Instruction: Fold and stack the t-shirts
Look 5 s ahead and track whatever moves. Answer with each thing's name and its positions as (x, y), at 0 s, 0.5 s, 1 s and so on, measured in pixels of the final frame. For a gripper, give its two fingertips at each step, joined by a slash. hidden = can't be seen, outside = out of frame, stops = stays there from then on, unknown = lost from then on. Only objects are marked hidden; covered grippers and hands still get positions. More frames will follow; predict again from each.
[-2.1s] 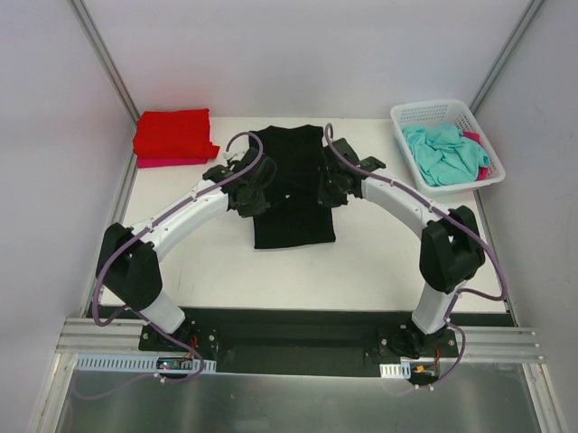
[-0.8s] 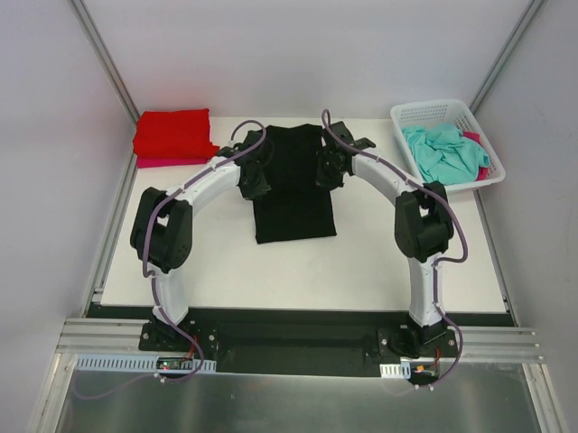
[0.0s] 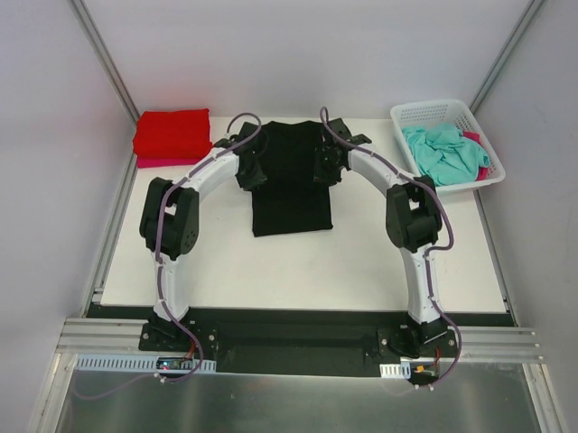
robot's left gripper: (254, 189)/(258, 187) (236, 181)/(263, 171) (219, 205)/(246, 195) (208, 200)/(235, 188) (209, 200)/(236, 188) (210, 203)/(236, 191) (221, 216)/(246, 204) (238, 221)/(262, 209) stops
robot's right gripper: (313, 185)/(320, 186) (325, 164)/(339, 166) (312, 187)/(312, 187) (292, 193)/(292, 193) (291, 200)/(291, 200) (304, 172)/(304, 172) (323, 176)/(328, 177) (324, 174)/(332, 177) (317, 163)/(323, 166) (316, 169)/(320, 170) (320, 169)/(320, 169)

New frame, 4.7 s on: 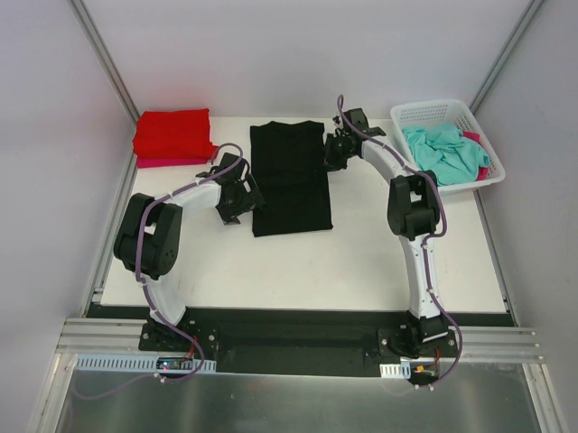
black t-shirt with daisy print: (290, 178) (290, 178) (290, 178) (290, 178) (290, 178) (290, 178) (290, 178) (290, 178) (290, 178) (293, 186) (297, 207)
robot's left gripper: (240, 221)/(263, 208) (240, 221)/(263, 208) (242, 221)/(265, 209) (247, 235)/(266, 225) (248, 237)/(261, 231) (260, 225)/(262, 224) (263, 225)/(264, 225) (265, 226)/(266, 226) (265, 226)/(266, 226) (265, 228)/(266, 227) (262, 251)/(263, 251)
robot's right gripper: (317, 170)/(318, 170) (329, 162)/(330, 162) (333, 182)/(336, 184) (341, 206)/(345, 208) (339, 213)/(343, 214) (340, 211)/(343, 213) (332, 222)/(341, 226) (328, 219)/(337, 223) (322, 218)/(330, 221) (325, 226)/(325, 226) (327, 259)/(327, 259)

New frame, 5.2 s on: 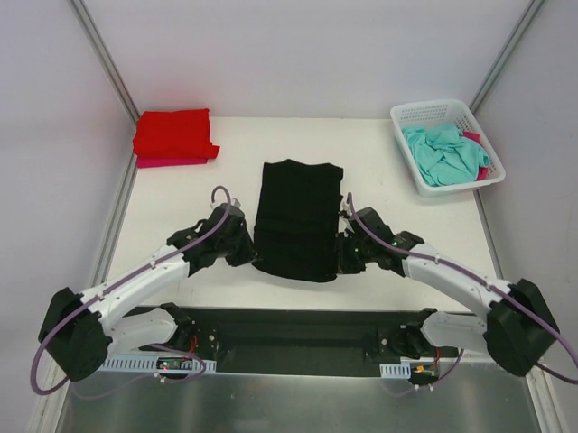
black t-shirt with daisy print: (298, 221) (298, 219) (299, 218) (298, 209) (297, 199) (295, 191) stops
robot's left gripper: (259, 256)/(261, 256) (258, 249)/(259, 249) (264, 221)/(265, 220) (255, 202)/(256, 202) (266, 186)/(267, 186) (254, 169)/(276, 161) (245, 157)/(273, 151) (241, 192)/(270, 184) (230, 199)/(260, 190) (229, 203)/(258, 193) (225, 206)/(256, 196)
robot's right gripper: (327, 272)/(327, 272) (343, 258)/(343, 258) (344, 226)/(344, 226) (332, 202)/(332, 202) (338, 191)/(338, 191) (329, 170)/(340, 170) (332, 157)/(347, 156) (312, 151)/(313, 151) (279, 174)/(279, 174) (269, 186)/(269, 186) (311, 143)/(311, 143)

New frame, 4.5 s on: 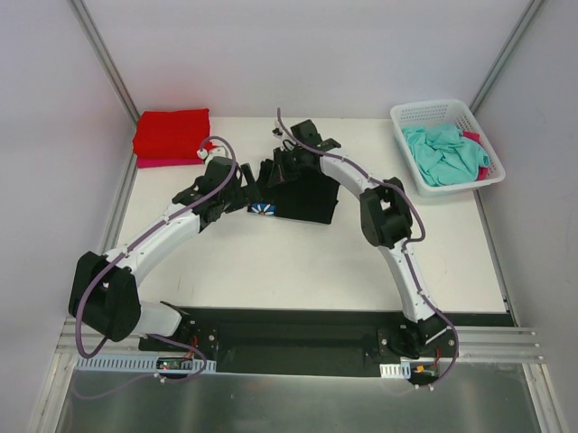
robot's left gripper: (229, 203)/(258, 194) (225, 206)/(255, 196) (236, 195)/(266, 187) (264, 166)/(292, 161) (268, 166)/(295, 161) (267, 157)/(294, 151) (265, 168)/(289, 161) (273, 170)/(274, 169) (278, 165)/(279, 165) (272, 163)/(273, 162) (265, 159)/(266, 159)
robot's right gripper: (270, 185)/(270, 185) (315, 139)/(315, 139) (320, 167)/(320, 167) (323, 174)/(323, 174) (320, 208)/(320, 208) (323, 222)/(323, 222) stops

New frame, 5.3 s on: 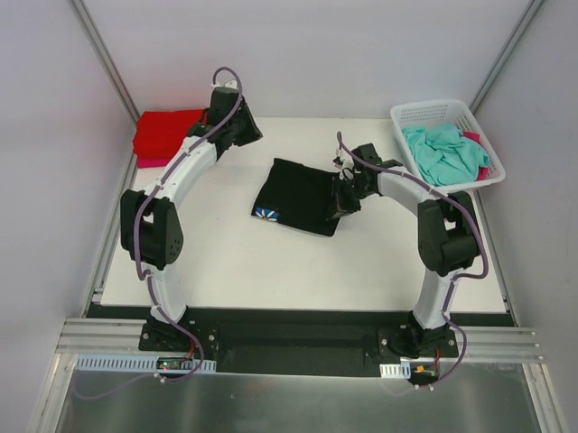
folded red and pink t-shirt stack: (173, 138) (173, 138) (173, 138) (173, 138) (173, 138) (173, 138) (173, 138) (175, 137) (178, 140) (180, 148) (185, 165)
robot's left gripper: (260, 136)/(262, 135) (282, 162)/(284, 161) (290, 167)/(292, 167) (290, 168)/(292, 168) (264, 172)/(280, 168) (228, 199)/(244, 193) (196, 123)/(213, 114) (175, 142)/(189, 130) (182, 138)/(194, 124) (184, 148)/(190, 133) (185, 177)/(191, 161)
robot's right gripper: (326, 218)/(326, 218) (326, 217)/(326, 217) (326, 217)/(326, 217) (326, 219)/(326, 219) (327, 211)/(336, 211) (333, 220)/(342, 220) (335, 226)/(344, 227) (335, 231)/(343, 232) stops

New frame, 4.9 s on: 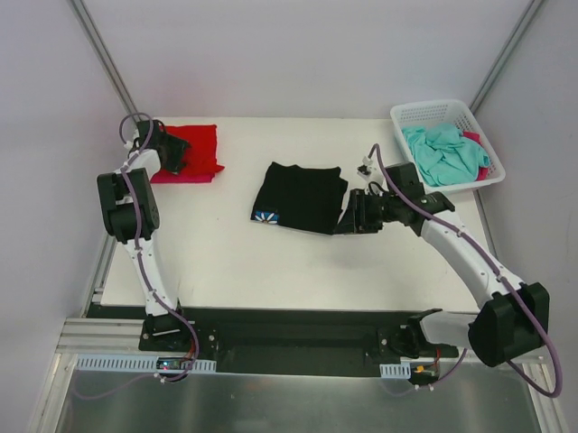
black t-shirt with daisy print: (300, 198) (300, 198) (300, 198) (300, 198) (300, 198) (300, 198) (300, 198) (312, 200) (327, 205) stops
folded red and pink t-shirt stack: (182, 154) (191, 186) (191, 187) (191, 187) (193, 189) (195, 191) (203, 195) (231, 199) (250, 213) (248, 228) (244, 239)
robot's left gripper: (184, 166)/(190, 150) (192, 179)/(203, 162) (182, 168)/(195, 152) (186, 209)/(200, 194) (194, 210)/(208, 194) (182, 168)/(195, 152) (198, 192)/(208, 176) (232, 191)/(242, 175) (248, 207)/(257, 190) (238, 230)/(245, 211) (233, 238)/(240, 219)
robot's right gripper: (335, 231)/(342, 231) (333, 236)/(341, 236) (332, 238)/(339, 238) (331, 240)/(338, 239) (330, 240)/(338, 240) (332, 240)/(339, 240) (332, 240)/(340, 240) (336, 244)/(343, 243) (338, 245)/(346, 244) (341, 247)/(349, 246) (345, 249)/(353, 248)

